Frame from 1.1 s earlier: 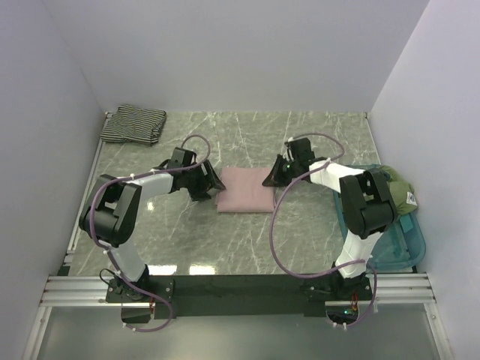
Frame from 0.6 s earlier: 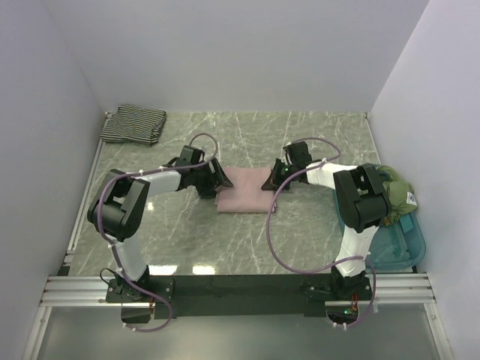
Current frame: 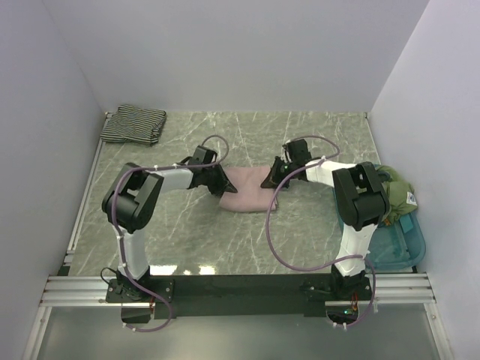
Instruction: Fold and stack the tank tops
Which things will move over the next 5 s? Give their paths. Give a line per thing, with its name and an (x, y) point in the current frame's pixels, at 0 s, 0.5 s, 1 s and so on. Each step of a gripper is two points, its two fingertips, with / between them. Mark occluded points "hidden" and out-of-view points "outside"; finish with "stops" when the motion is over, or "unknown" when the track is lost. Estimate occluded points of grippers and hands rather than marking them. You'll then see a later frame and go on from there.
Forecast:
folded pink tank top: (247, 189) (225, 161) (177, 122) (160, 115) (155, 109) (140, 92) (130, 101) (132, 103) (133, 108) (126, 120) (123, 129)
robot's left gripper: (235, 192)/(236, 192) (209, 162)/(209, 162) (164, 119)/(165, 119) (146, 107)/(146, 107) (144, 105)/(144, 105) (131, 92)/(131, 92) (122, 99)/(122, 99) (133, 95)/(133, 95) (129, 97)/(129, 97) (113, 114)/(115, 113) (110, 150)/(117, 137)
robot's right gripper: (262, 185)/(262, 185) (260, 156)/(266, 159) (263, 164)/(269, 166) (258, 170)/(264, 172) (256, 170)/(262, 172) (253, 171)/(259, 173) (247, 172)/(254, 173) (246, 173)/(253, 174) (245, 173)/(251, 174) (240, 177)/(246, 178) (238, 183)/(244, 184)

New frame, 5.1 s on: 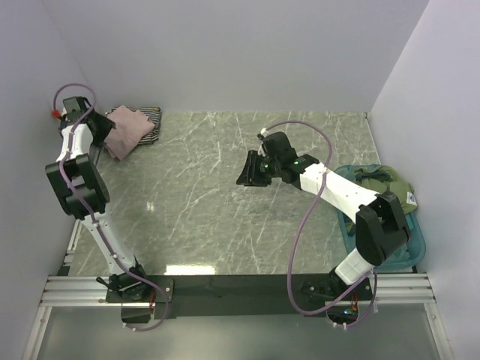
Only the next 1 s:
robot's left gripper: (106, 143)/(114, 129) (115, 133)/(126, 120) (215, 171)/(231, 168)
robot's right gripper: (237, 183)/(243, 184) (239, 181)/(245, 182) (260, 178)/(272, 181)

